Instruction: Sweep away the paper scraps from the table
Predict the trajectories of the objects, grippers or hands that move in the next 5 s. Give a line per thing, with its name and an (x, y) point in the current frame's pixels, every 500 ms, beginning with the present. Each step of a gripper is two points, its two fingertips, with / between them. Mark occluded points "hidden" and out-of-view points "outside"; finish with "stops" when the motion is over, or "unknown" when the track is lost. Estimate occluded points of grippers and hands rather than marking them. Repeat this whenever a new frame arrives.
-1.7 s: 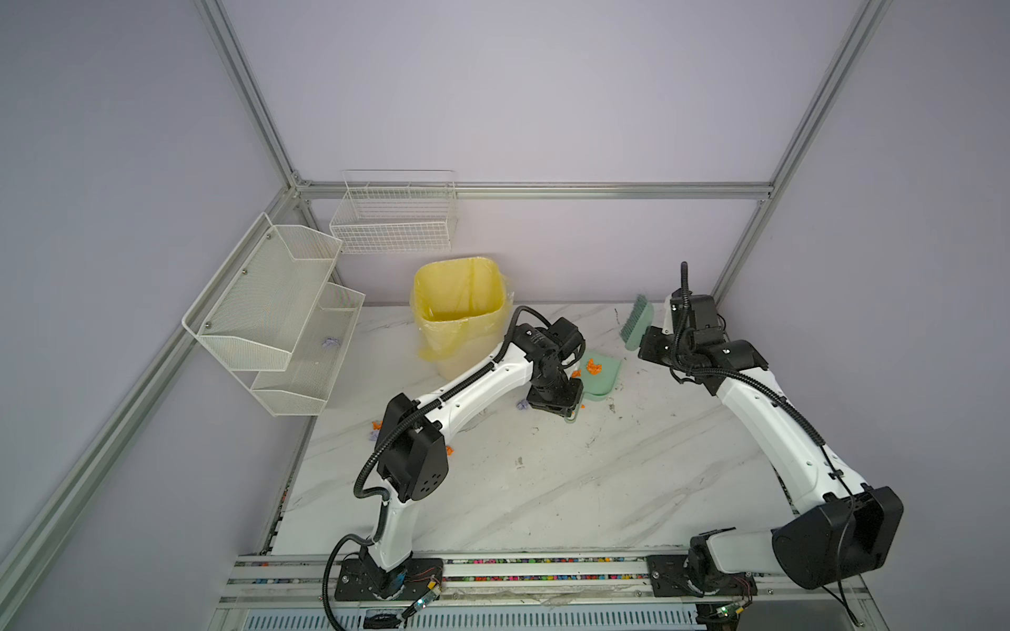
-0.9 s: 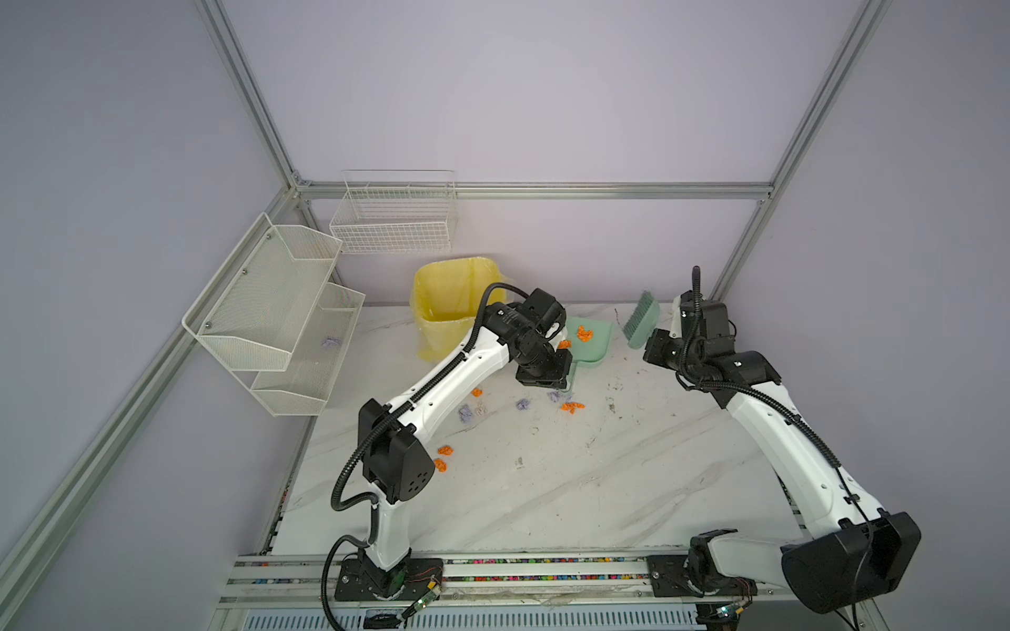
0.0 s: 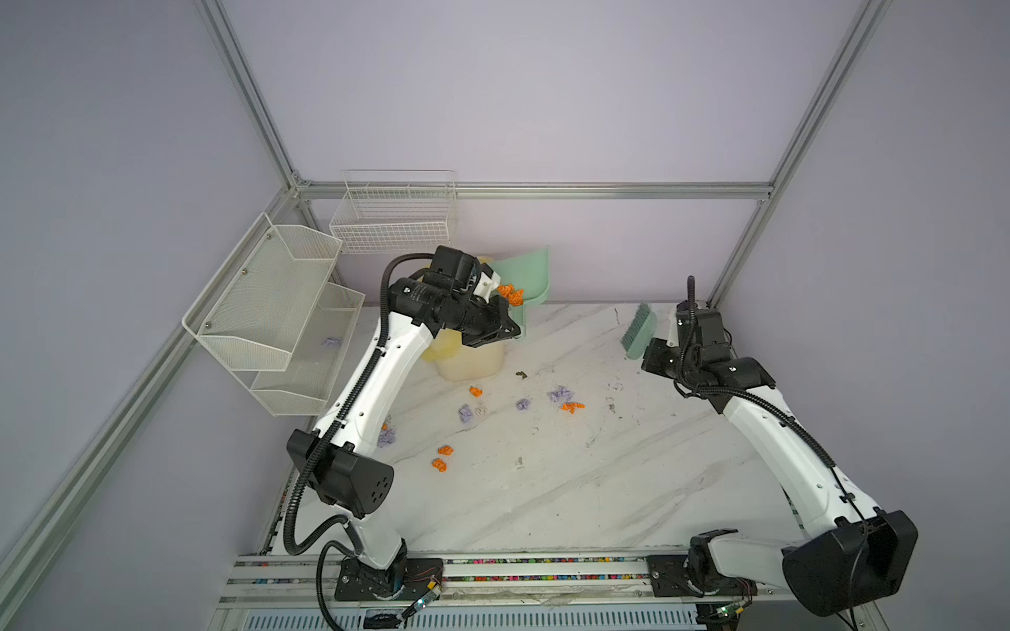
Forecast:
green dustpan: (522, 281) (502, 273) (481, 265) (472, 265) (471, 267) (472, 268) (477, 270) (498, 306) (500, 345) (487, 374) (480, 390)
green hand brush: (641, 333) (640, 333) (639, 333) (639, 330) (639, 329) (638, 329) (634, 331) (633, 332) (611, 339) (566, 357) (534, 376)
orange paper scrap: (516, 297) (496, 291) (477, 286) (467, 292) hidden hidden hidden hidden hidden hidden hidden
orange paper scrap: (505, 290) (489, 286) (473, 281) (464, 274) hidden hidden hidden hidden hidden hidden hidden
robot's left gripper: (518, 331)/(519, 330) (506, 327)/(507, 327) (492, 308)/(492, 307) (485, 307)/(485, 306) (482, 308)/(482, 307) (486, 313)/(485, 312) (489, 313)/(489, 312) (508, 366)/(508, 366) (499, 398)/(500, 397) (479, 424)/(480, 424) (472, 437)/(472, 437)
robot's right gripper: (649, 353)/(650, 353) (647, 352)/(649, 353) (647, 351)/(649, 352) (649, 350)/(650, 351) (647, 350)/(649, 351) (647, 350)/(649, 350) (642, 349)/(644, 350) (644, 349)/(646, 350) (631, 356)/(632, 356) (569, 377)/(570, 378) (545, 395)/(547, 396)

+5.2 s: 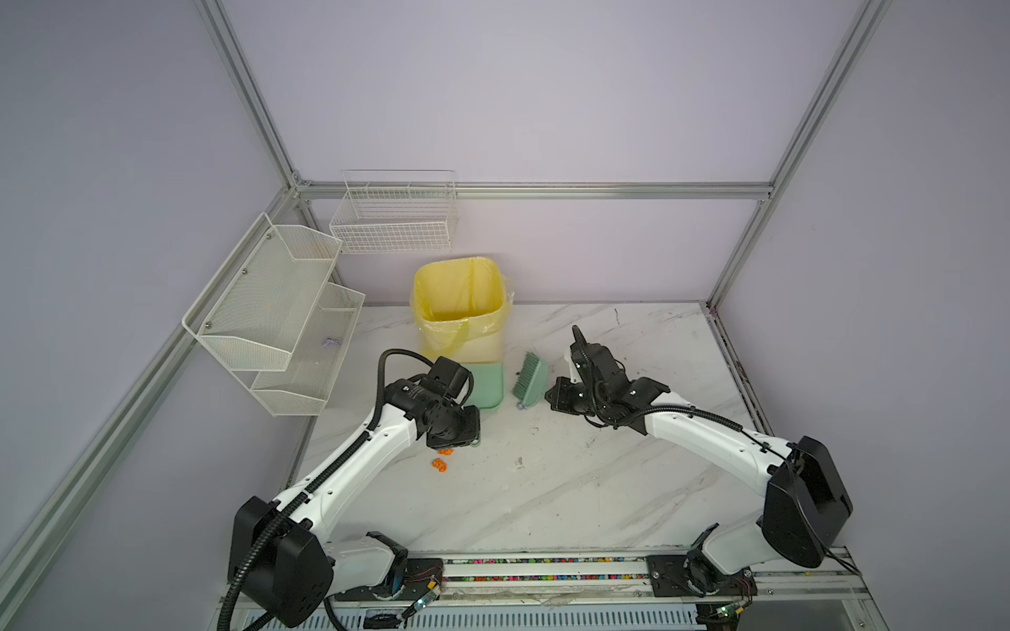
green dustpan: (480, 391) (481, 394) (491, 399) (511, 415) (527, 425) (540, 432) (553, 436) (561, 438) (565, 440) (562, 438) (559, 434)
green hand brush: (533, 382) (535, 385) (541, 398) (566, 370) (583, 355) (596, 346) (598, 344) (594, 344) (582, 348) (570, 361) (561, 382)
small purple paper scrap: (522, 404) hidden hidden (557, 405) (557, 405) (557, 405) (557, 405) hidden hidden hidden hidden
robot's left gripper: (472, 438)/(473, 437) (473, 441)/(473, 441) (479, 446)/(479, 446) (496, 458)/(497, 458) (505, 469)/(506, 469) (515, 478)/(516, 478) (532, 470)/(533, 470) (541, 469)/(541, 469) (544, 477)/(544, 477) (541, 474)/(542, 474) (539, 469)/(540, 469)
robot's right gripper: (546, 397)/(548, 397) (547, 400)/(549, 400) (554, 410)/(556, 410) (581, 387)/(583, 387) (601, 360)/(602, 360) (608, 370)/(610, 370) (608, 370)/(610, 369) (602, 367)/(604, 366) (592, 364)/(594, 363) (579, 379)/(580, 378) (572, 395)/(574, 394)

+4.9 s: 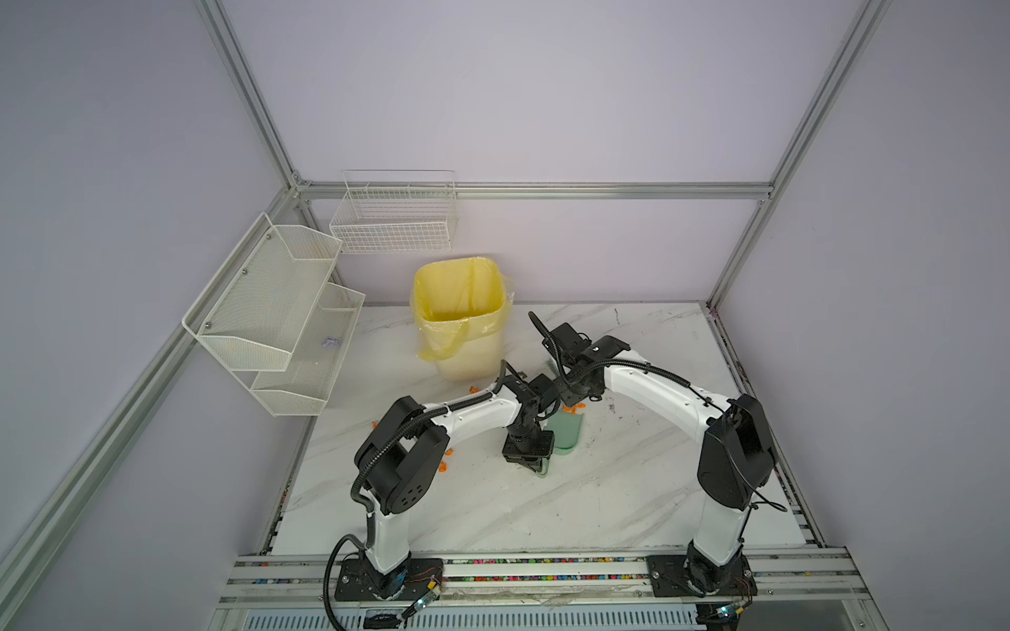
green dustpan: (560, 434) (552, 432) (552, 431) (550, 429) (546, 429) (543, 429) (543, 429) (543, 428) (542, 427) (538, 422) (536, 416)
green hand brush: (562, 379) (555, 407) (552, 393) (552, 367) (548, 373) (543, 379) (552, 369) (554, 375) (552, 390) (559, 378) (566, 369)
orange paper scrap: (573, 407) (562, 439) (560, 435) (556, 430) (553, 430) (549, 429) (549, 429) (549, 429) (548, 428) (544, 424) (541, 420)
robot's left gripper: (539, 470)/(540, 470) (534, 465)/(535, 465) (533, 464)/(534, 464) (523, 465)/(524, 465) (523, 463)/(523, 463) (523, 463)/(524, 463) (523, 463)/(524, 463) (523, 463)/(524, 463) (523, 463)/(523, 463) (519, 458)/(519, 458) (515, 452)/(516, 453)
robot's right gripper: (573, 390)/(575, 389) (566, 417)/(567, 416) (568, 397)/(570, 396) (560, 364)/(562, 363) (552, 378)/(554, 377) (563, 391)/(565, 391) (570, 372)/(572, 371) (569, 394)/(570, 393) (571, 403)/(572, 403) (577, 391)/(579, 391) (584, 383)/(585, 383)

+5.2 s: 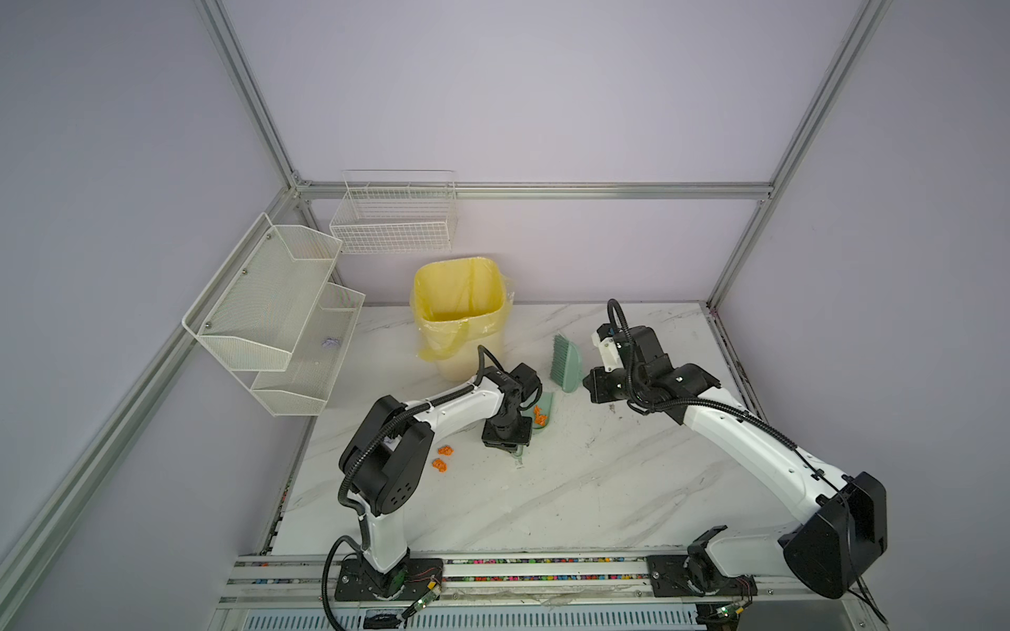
green hand brush: (568, 366) (573, 358) (544, 347) (549, 346) (553, 345) (544, 351) (532, 374) (531, 383) (524, 370) (521, 376) (534, 381)
robot's right gripper: (585, 382)/(587, 382) (587, 375)/(588, 375) (557, 360)/(558, 360) (551, 351)/(553, 351) (566, 353)/(568, 353) (551, 366)/(553, 365) (547, 383)/(548, 382) (549, 387)/(550, 386) (539, 375)/(540, 374) (536, 390)/(538, 390) (550, 388)/(551, 388)

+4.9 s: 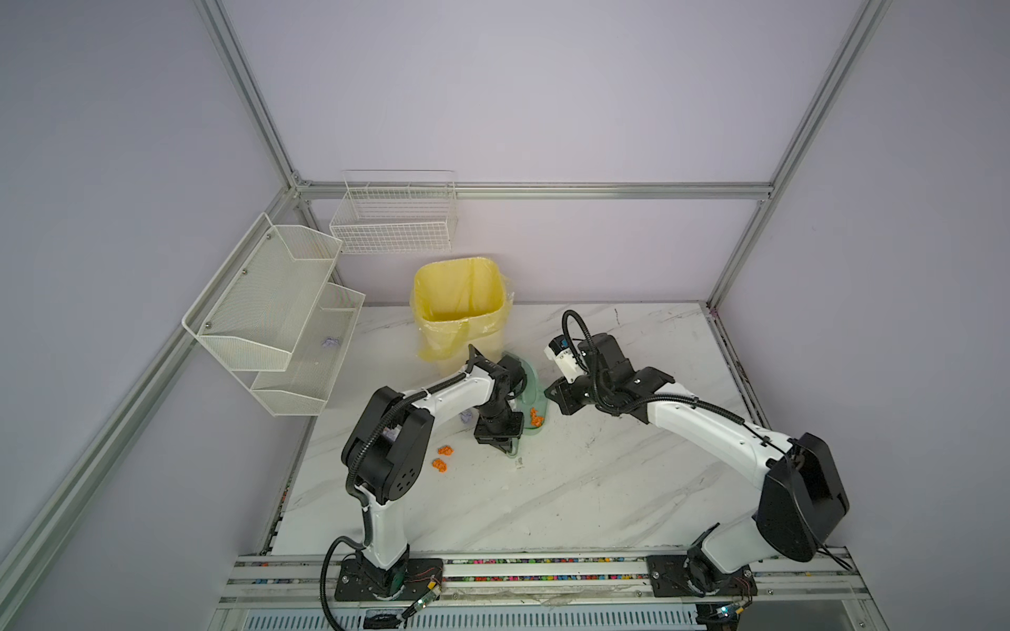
green dustpan: (529, 418) (530, 416) (539, 395) (546, 374) (563, 345) (549, 319) (547, 298) (528, 285) (505, 274) (483, 263) (472, 262)
green hand brush: (530, 385) (551, 368) (569, 352) (592, 331) (604, 328) (603, 330) (603, 335) (602, 330) (600, 323) (598, 315) (597, 314)
orange paper scrap: (537, 418) (537, 418) (544, 398) (551, 377) (573, 350) (560, 320) (558, 301) (532, 290) (501, 281) (470, 273) hidden
purple paper scrap: hidden hidden hidden hidden (565, 360) (551, 331) (546, 312) (524, 301) (498, 292) (472, 284) hidden
small purple paper scrap: hidden hidden hidden hidden (560, 360) (546, 331) (542, 312) (522, 302) (498, 295) (473, 289) hidden
robot's left gripper: (509, 451)/(510, 451) (511, 450)/(511, 450) (517, 433)/(518, 433) (522, 412)/(523, 412) (544, 389)/(545, 389) (542, 364)/(542, 363) (550, 346)/(551, 345) (533, 312)/(533, 311) (510, 322)/(510, 321) (494, 303)/(494, 303) (489, 302)/(489, 302)
robot's right gripper: (546, 393)/(547, 393) (568, 383)/(570, 382) (587, 368)/(589, 368) (607, 354)/(609, 354) (615, 351)/(617, 351) (616, 353)/(618, 353) (616, 358)/(617, 358) (614, 356)/(615, 356) (613, 348)/(615, 348) (611, 339)/(613, 339) (609, 337)/(610, 337)

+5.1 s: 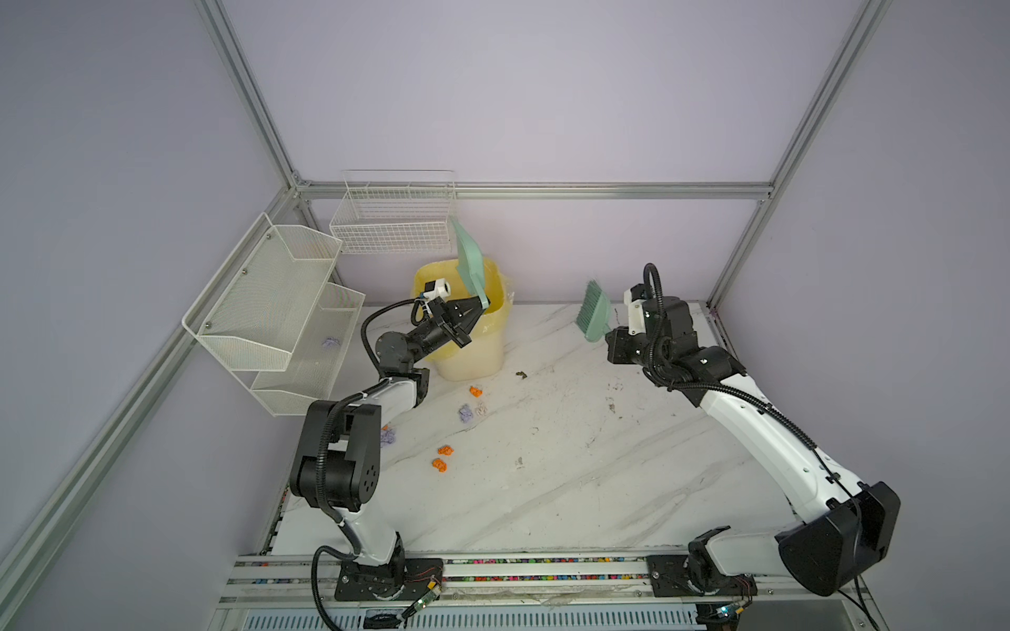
green dustpan: (470, 262) (471, 274) (471, 286) (484, 306) (504, 332) (498, 354) (476, 372) (455, 380) (434, 388) (429, 392) (426, 399)
green hand brush: (597, 314) (594, 315) (592, 315) (592, 314) (580, 317) (568, 335) (555, 355) (530, 373) (505, 390) (474, 410) (463, 406)
robot's left gripper: (487, 300)/(487, 300) (487, 301)/(487, 300) (485, 322)/(485, 322) (497, 357)/(497, 357) (518, 394)/(519, 394) (500, 409)/(500, 408) (479, 423)/(480, 423) (459, 431)/(459, 431) (444, 438)/(445, 437) (438, 442)/(439, 441) (433, 450)/(434, 449)
robot's right gripper: (609, 337)/(611, 337) (608, 341)/(610, 341) (602, 340)/(604, 340) (605, 339)/(606, 340) (594, 342)/(596, 342) (586, 356)/(588, 356) (579, 375)/(580, 376) (565, 388)/(566, 389) (524, 402)/(526, 402) (495, 418)/(496, 418) (478, 412)/(480, 412)

